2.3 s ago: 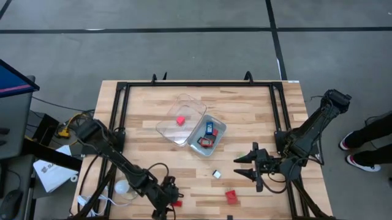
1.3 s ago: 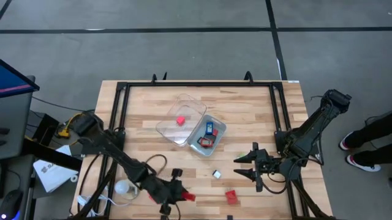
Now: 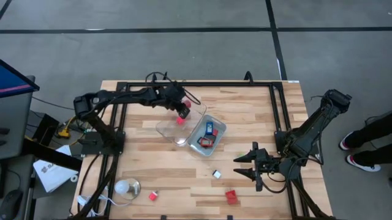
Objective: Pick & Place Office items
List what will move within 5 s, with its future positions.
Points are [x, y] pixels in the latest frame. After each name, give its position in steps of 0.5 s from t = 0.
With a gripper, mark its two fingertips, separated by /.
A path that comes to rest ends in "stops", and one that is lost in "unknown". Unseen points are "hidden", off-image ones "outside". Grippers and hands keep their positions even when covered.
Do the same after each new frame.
robot's left gripper: [184, 106]/[186, 109] [185, 108]/[188, 112] [187, 112]/[190, 120] [165, 157]/[164, 164] [156, 181]/[158, 187] [153, 194]/[156, 198] [150, 190]/[155, 197] [148, 191]/[154, 199] [149, 192]/[153, 196] [172, 179]/[174, 183] [188, 125]/[190, 129]

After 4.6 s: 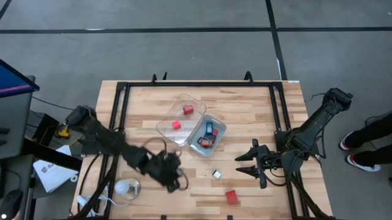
robot's left gripper: [179, 170]/[181, 175] [185, 121]/[187, 125] [182, 121]/[184, 125] [181, 119]/[185, 127] [191, 134]/[191, 144] [190, 173]/[187, 187] [190, 161]/[191, 175] [177, 144]/[182, 156] [174, 133]/[180, 144] [175, 128]/[182, 139] [177, 130]/[183, 141]
robot's right gripper: [236, 169]/[235, 160] [236, 169]/[235, 160] [236, 169]/[235, 160] [236, 168]/[235, 160] [236, 168]/[235, 160] [232, 179]/[233, 171] [227, 205]/[230, 197] [226, 201]/[235, 193] [228, 197]/[239, 191] stops

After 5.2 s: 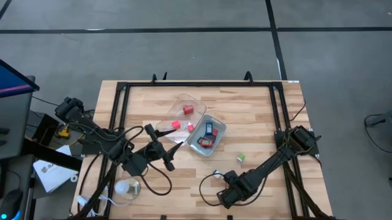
large red charger: hidden [230, 182] [214, 152] [192, 113] [186, 115] [184, 119] [181, 116] stops
robot's left gripper: [177, 130]/[183, 141] [176, 129]/[182, 141] [171, 126]/[177, 135] [162, 123]/[167, 130] [155, 120]/[161, 127] [151, 118]/[156, 125] [151, 118]/[156, 125] [153, 119]/[157, 126] [155, 122]/[160, 130] stops
robot's right gripper: [230, 198]/[240, 193] [231, 194]/[238, 191] [217, 153]/[224, 148] [188, 112]/[193, 108] [183, 117]/[187, 114] [181, 115]/[188, 110] [194, 117]/[201, 109] [228, 159]/[237, 152] [250, 168]/[252, 156] [243, 162]/[238, 151] [245, 166]/[239, 157]

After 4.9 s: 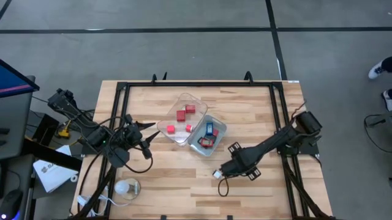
pink and white charger: [189, 128] [189, 128] [189, 128] [189, 128] [189, 128] [189, 128] [189, 128] [189, 128] [182, 134] [179, 136] [177, 137]
green charger: hidden hidden hidden hidden [192, 151] [187, 125] [188, 111] hidden [189, 114] stops
robot's left gripper: [156, 123]/[160, 131] [156, 124]/[160, 131] [156, 124]/[160, 131] [156, 124]/[160, 131] [156, 124]/[161, 131] [156, 124]/[160, 131] [156, 124]/[160, 131] [155, 124]/[159, 131] [150, 124]/[153, 131] [149, 138]/[148, 142] [151, 129]/[151, 133]
robot's right gripper: [246, 165]/[240, 156] [249, 164]/[243, 155] [248, 163]/[245, 158] [221, 184]/[219, 178] [184, 139]/[183, 134] [181, 110]/[182, 105] [184, 114]/[185, 110] [185, 114]/[187, 110] [182, 118]/[185, 109] [179, 124]/[181, 115] [189, 140]/[187, 130]

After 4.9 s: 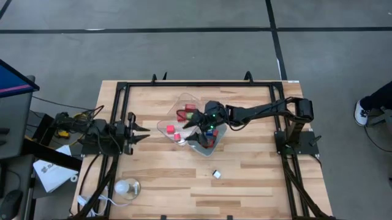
white and black charger: [216, 174] [216, 174] [216, 174] hidden [216, 174] [221, 172] [233, 166] [208, 119] [192, 112] [187, 111] hidden
robot's right gripper: [183, 138]/[182, 127] [218, 145]/[216, 134] [215, 165]/[220, 154] [211, 172]/[218, 162] [213, 175]/[219, 165] [214, 171]/[217, 166] [226, 164]/[228, 159] [203, 124]/[204, 119] [180, 117]/[181, 113] [187, 117]/[188, 113] [187, 122]/[188, 118]

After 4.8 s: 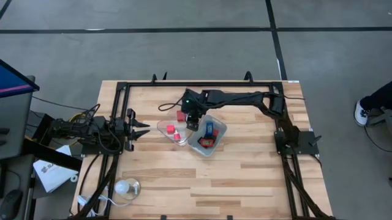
robot's right gripper: [187, 122]/[188, 118] [186, 121]/[187, 117] [184, 123]/[187, 113] [179, 130]/[179, 119] [214, 136]/[212, 123] [234, 138]/[232, 125] [241, 137]/[240, 125] [245, 136]/[245, 124] stops

